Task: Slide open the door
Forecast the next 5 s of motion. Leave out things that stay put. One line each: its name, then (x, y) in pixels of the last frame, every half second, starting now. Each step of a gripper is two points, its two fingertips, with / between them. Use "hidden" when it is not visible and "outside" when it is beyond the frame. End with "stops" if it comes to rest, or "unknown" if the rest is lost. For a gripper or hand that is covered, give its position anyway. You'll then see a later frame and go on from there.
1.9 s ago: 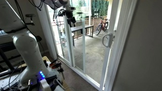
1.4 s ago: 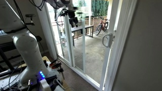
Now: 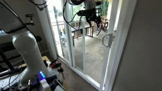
gripper: (98, 28)/(91, 26) (102, 28)/(95, 27) (104, 28)/(96, 26) (110, 27)/(101, 25) (114, 33)/(105, 31) (113, 34)/(104, 32) (112, 35)/(104, 33) (110, 36)/(102, 34) (111, 35)/(103, 34) (111, 36)/(103, 35) (110, 36)/(102, 36)

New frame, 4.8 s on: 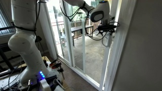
white-framed sliding glass door: (88, 39) (86, 38) (84, 38) (81, 37) (78, 37) (78, 37) (78, 37) (78, 37) stops
gripper: (111, 36)/(103, 36) (108, 35)/(100, 36) (104, 35)/(97, 35) (100, 34)/(93, 34) (96, 34)/(90, 34) (95, 34)/(89, 33) (95, 34)/(89, 33) (95, 33)/(89, 34) (95, 33)/(89, 34) (94, 33)/(88, 33) (93, 33)/(87, 33)

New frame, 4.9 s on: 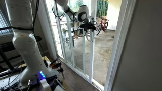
white-framed sliding glass door: (77, 36) (76, 36) (75, 36) (74, 36) (72, 35) (70, 35) (68, 34) (67, 34) stops
gripper: (93, 33)/(87, 33) (92, 33)/(86, 33) (91, 32)/(85, 33) (88, 32)/(83, 32) (85, 30)/(80, 32) (81, 29)/(77, 31) (78, 29)/(74, 31) (75, 28)/(72, 31) stops

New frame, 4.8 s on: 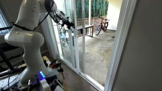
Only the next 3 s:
gripper: (75, 28)/(72, 30) (73, 28)/(70, 30) (65, 27)/(62, 29) (61, 30)/(58, 31) (64, 32)/(61, 32) (65, 34)/(62, 34) unknown

